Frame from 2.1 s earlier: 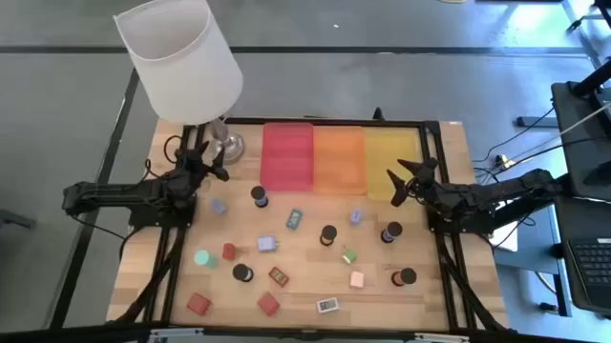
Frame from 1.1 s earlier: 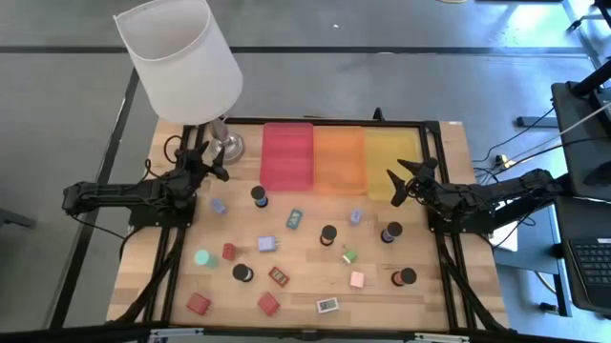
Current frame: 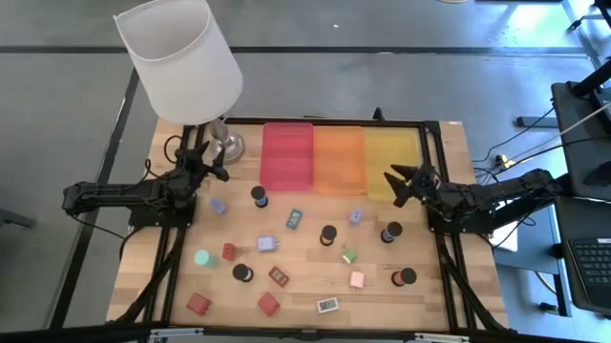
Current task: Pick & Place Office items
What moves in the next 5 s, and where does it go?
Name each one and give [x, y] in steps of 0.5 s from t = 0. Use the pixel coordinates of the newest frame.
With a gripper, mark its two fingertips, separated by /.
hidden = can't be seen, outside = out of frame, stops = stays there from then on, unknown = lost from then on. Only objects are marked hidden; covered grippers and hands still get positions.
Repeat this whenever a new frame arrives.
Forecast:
robot's left gripper: [210, 142]/[225, 148] [210, 142]/[225, 148] [212, 141]/[224, 144] [217, 143]/[223, 142] [210, 141]/[217, 138] [206, 140]/[215, 137] [205, 139]/[215, 137] [205, 139]/[215, 138] stops
robot's right gripper: [384, 173]/[391, 166] [414, 148]/[422, 150] [409, 150]/[419, 149] [402, 153]/[410, 153] [406, 149]/[412, 151] [404, 148]/[410, 150] [390, 150]/[398, 148] [376, 176]/[383, 163] [371, 203]/[364, 184] [364, 210]/[354, 192] [377, 216]/[362, 201]

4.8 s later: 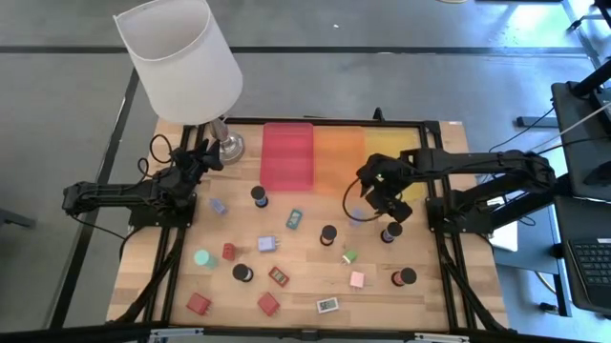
lavender toy car: [356, 215] [356, 215] [356, 215] hidden hidden hidden [359, 167] hidden hidden hidden hidden
robot's right gripper: [375, 214]/[361, 198] [377, 220]/[361, 207] [366, 220]/[350, 209] [364, 220]/[348, 210] [358, 217]/[353, 212] [360, 205]/[357, 198] [377, 150]/[381, 145] [385, 150]/[391, 146] [381, 152]/[386, 148] [379, 153]/[388, 147] [379, 142]/[390, 133]

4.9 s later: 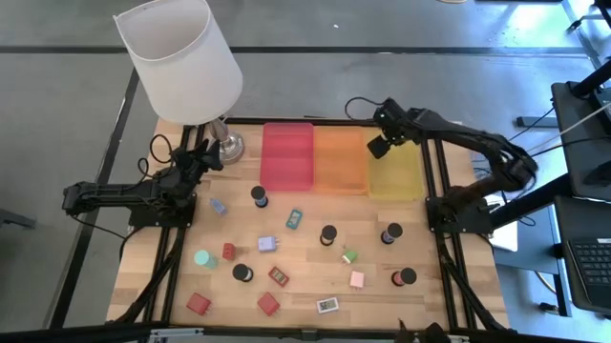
orange sand timer: [327, 235] [327, 235] [327, 235] [327, 235] [327, 235] [327, 235] [327, 234] [327, 230] [335, 171] [333, 146] [329, 142]
robot's right gripper: [380, 143]/[392, 135] [367, 170]/[370, 157] [356, 227]/[351, 209] [338, 255]/[331, 233] [327, 245]/[323, 223] [326, 242]/[322, 218] [328, 240]/[326, 226] [327, 235]/[327, 226] [332, 172]/[336, 164] [331, 144]/[337, 139] [327, 141]/[333, 136]

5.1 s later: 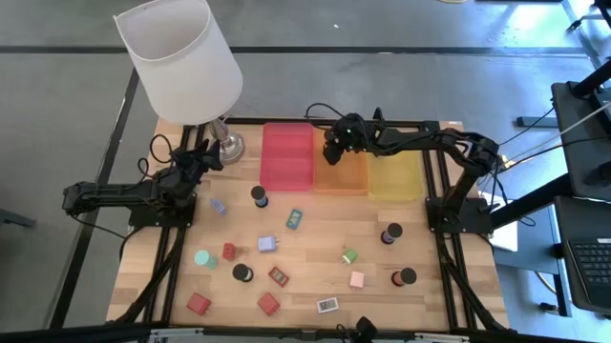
robot's right gripper: [327, 142]/[333, 136] [325, 145]/[331, 137] [322, 151]/[330, 138] [325, 145]/[332, 129] [311, 205]/[309, 182] [301, 233]/[296, 210] [303, 243]/[296, 220] [304, 247]/[294, 220] [282, 238]/[275, 210] [261, 223]/[257, 195] [256, 205]/[255, 180]

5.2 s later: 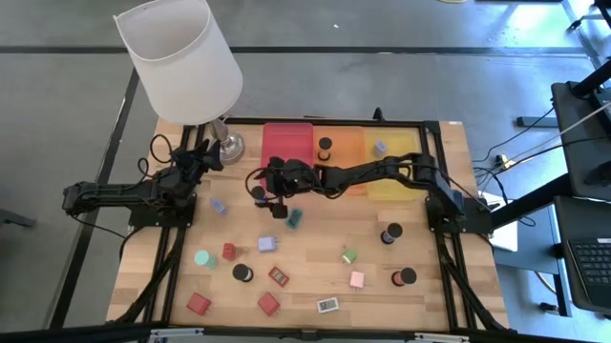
blue sand timer: [260, 196] [261, 195] [261, 196] [260, 198] [266, 175] [310, 144] [348, 139] [344, 138] [340, 138] stops
robot's right gripper: [256, 203]/[255, 178] [256, 199]/[256, 176] [258, 200]/[258, 184] [256, 200]/[255, 191] [258, 174]/[259, 163] [313, 145]/[317, 136] [348, 138]/[355, 131] [338, 141]/[344, 134] [335, 139]/[341, 132] [336, 137]/[345, 130] [333, 137]/[348, 126]

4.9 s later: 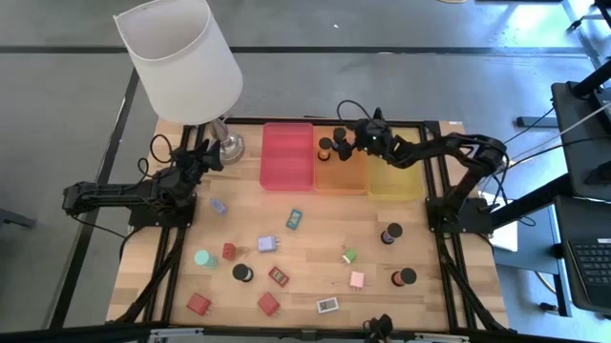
purple sand timer: [391, 232] [391, 232] [391, 232] [391, 232] [404, 241] [410, 247] [408, 247] [407, 246] [407, 244] [399, 233] [374, 195]
robot's right gripper: [334, 136]/[347, 126] [340, 137]/[354, 123] [363, 158]/[375, 139] [373, 211]/[378, 189] [402, 257]/[407, 238] [411, 251]/[414, 228] [413, 255]/[417, 230] [407, 254]/[413, 230] [405, 252]/[407, 233] [402, 243]/[403, 229] [360, 187]/[365, 174]

